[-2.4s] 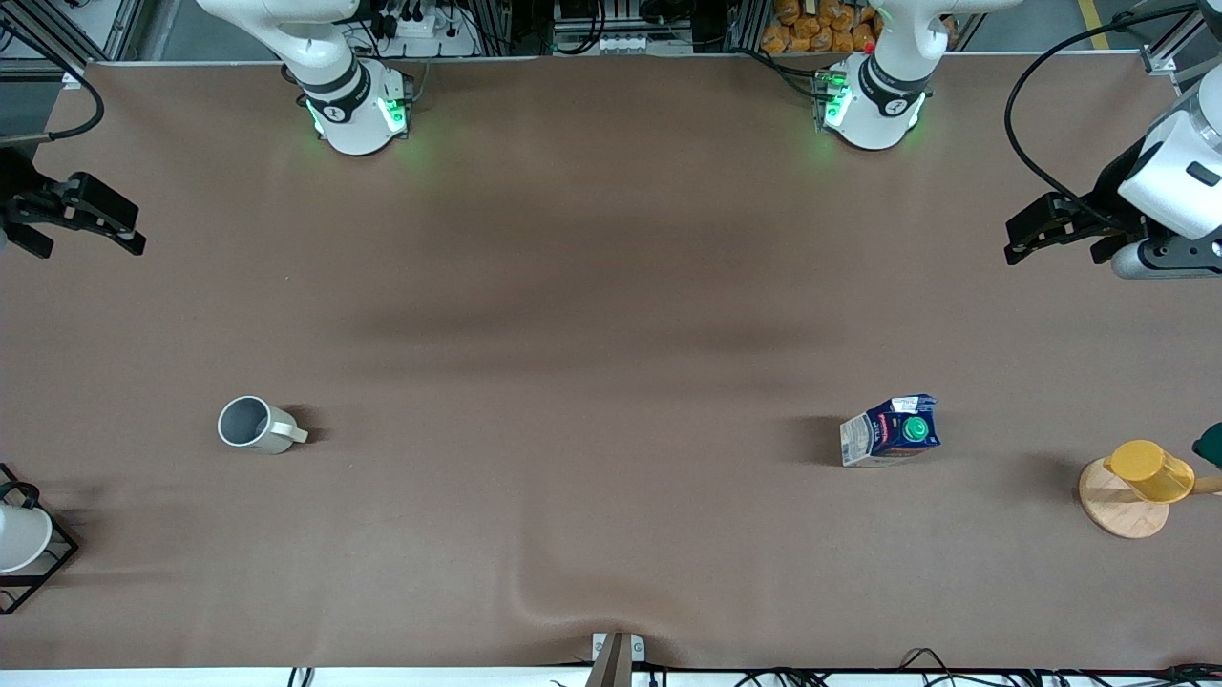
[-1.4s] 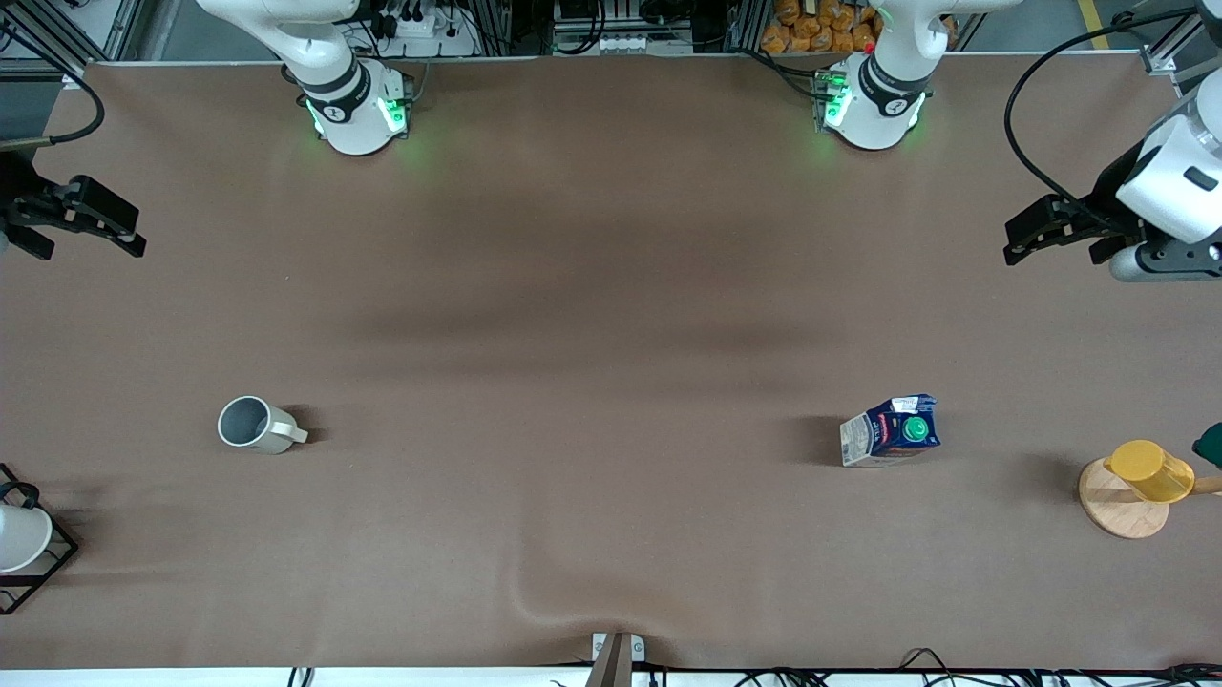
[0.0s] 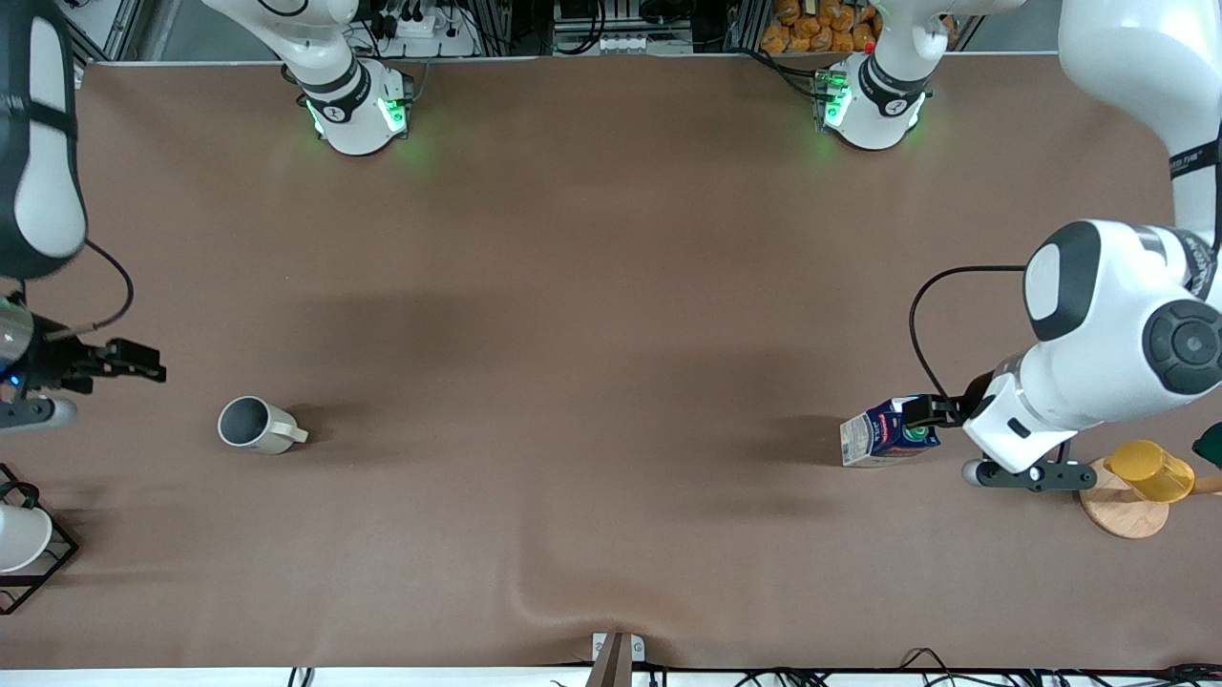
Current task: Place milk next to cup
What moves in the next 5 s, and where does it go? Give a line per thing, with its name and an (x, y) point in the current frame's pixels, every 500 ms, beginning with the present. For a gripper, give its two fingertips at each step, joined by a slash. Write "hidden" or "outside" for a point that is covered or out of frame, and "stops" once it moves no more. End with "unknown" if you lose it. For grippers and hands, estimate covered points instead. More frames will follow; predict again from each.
grey mug: (258, 424) (258, 424) (258, 424) (258, 424) (261, 427) (323, 424) (448, 413) (563, 400) (608, 390) (623, 387) (625, 387)
blue and white milk carton: (890, 429) (890, 429) (890, 429) (890, 429) (890, 429) (890, 428) (891, 426) (890, 415) (863, 377) (828, 353) hidden
robot's left gripper: (910, 425)/(975, 426) (905, 430)/(968, 431) (893, 429)/(955, 431) (882, 427)/(942, 429) (884, 428)/(931, 429) (893, 430)/(920, 431) (902, 432)/(927, 433) (900, 408)/(925, 410) (871, 373)/(897, 374) (839, 350)/(865, 350) (769, 320)/(794, 317)
robot's right gripper: (93, 388)/(160, 377) (141, 419)/(200, 408) (182, 437)/(225, 429) (214, 435)/(241, 429) (220, 430)/(222, 429) (279, 434)/(282, 434) (434, 406)/(437, 407) (539, 390)/(541, 391) (586, 379)/(588, 379) (596, 375)/(608, 380) (546, 358)/(595, 380)

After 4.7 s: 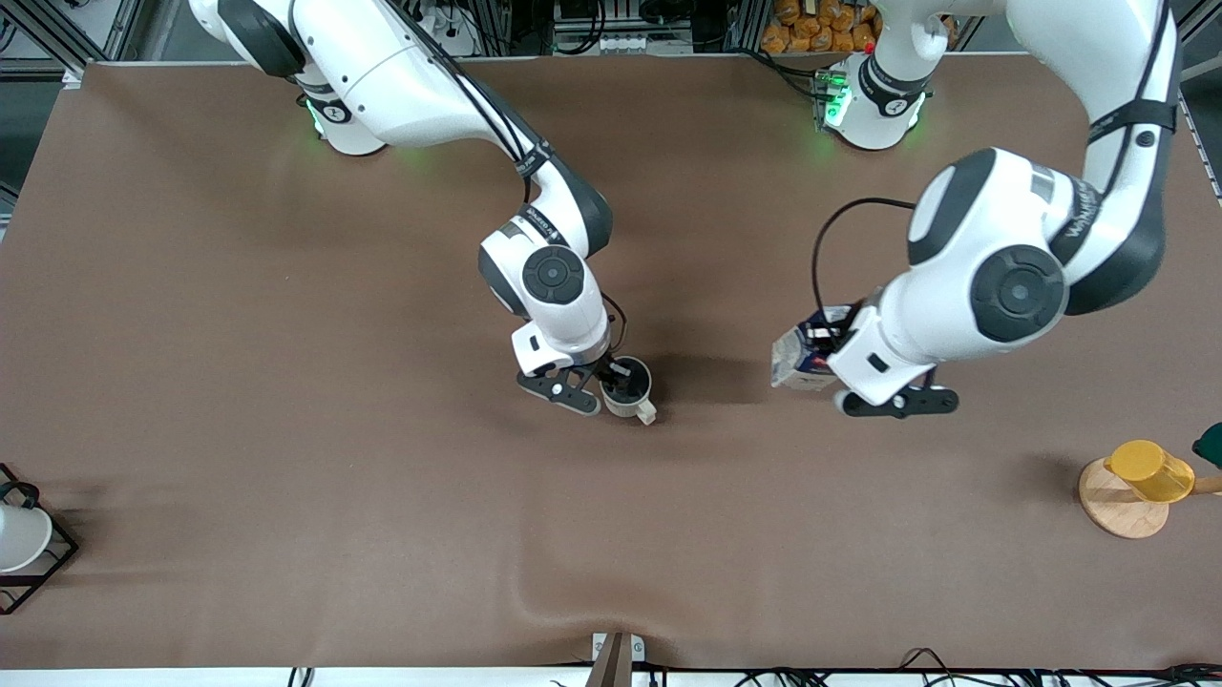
blue and white milk carton: (815, 347) hidden hidden hidden hidden hidden hidden hidden hidden hidden (624, 319)
robot's left gripper: (819, 343)/(845, 342) (731, 303)/(757, 300) (655, 287)/(679, 283) (629, 284)/(652, 281) (621, 295)/(644, 292) (621, 306)/(643, 303) (616, 306)/(638, 304) (614, 310)/(636, 307) (607, 313)/(642, 309) (592, 313)/(648, 307) (640, 311)/(707, 301)
robot's right gripper: (584, 376)/(609, 385) (545, 341)/(598, 365) (444, 319)/(504, 343) (251, 345)/(317, 360) (116, 336)/(187, 341) outside/(85, 241) (49, 290)/(132, 284) (64, 284)/(143, 279) (39, 282)/(123, 278) (25, 279)/(110, 275) (24, 277)/(112, 274)

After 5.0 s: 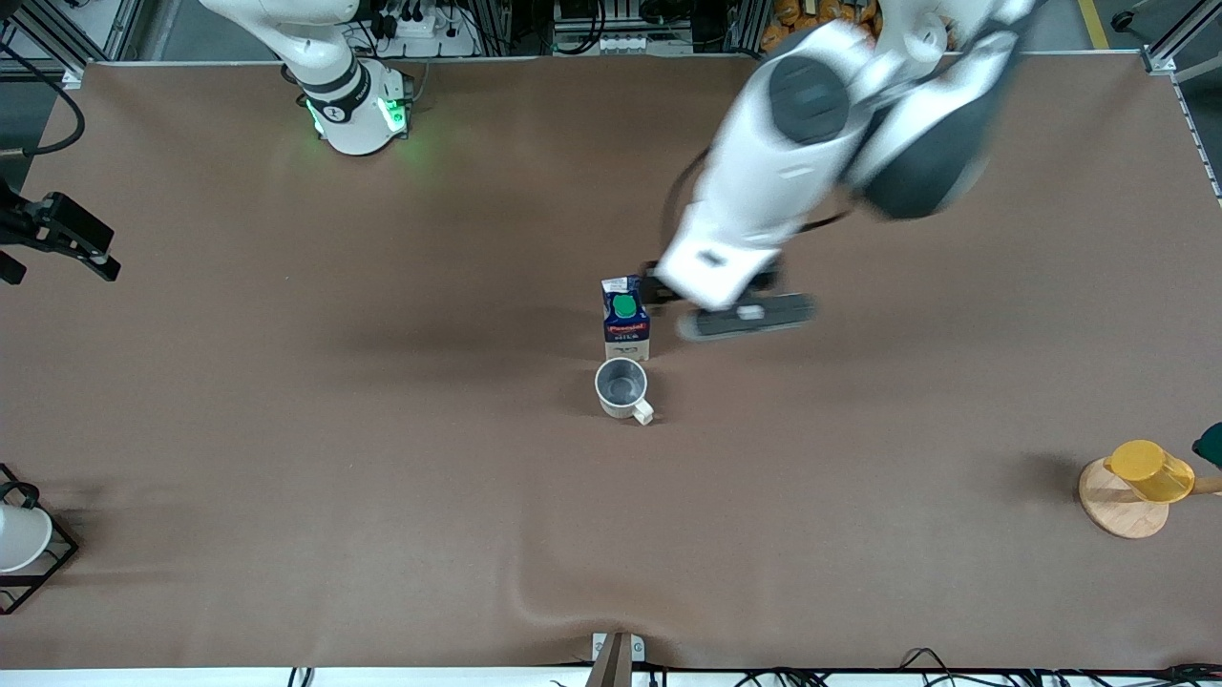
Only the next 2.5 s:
robot's left gripper: (657, 311)/(725, 301) (903, 316)/(980, 308) (981, 289)/(1059, 280) (1022, 270)/(1099, 259) (1029, 253)/(1109, 244) unknown

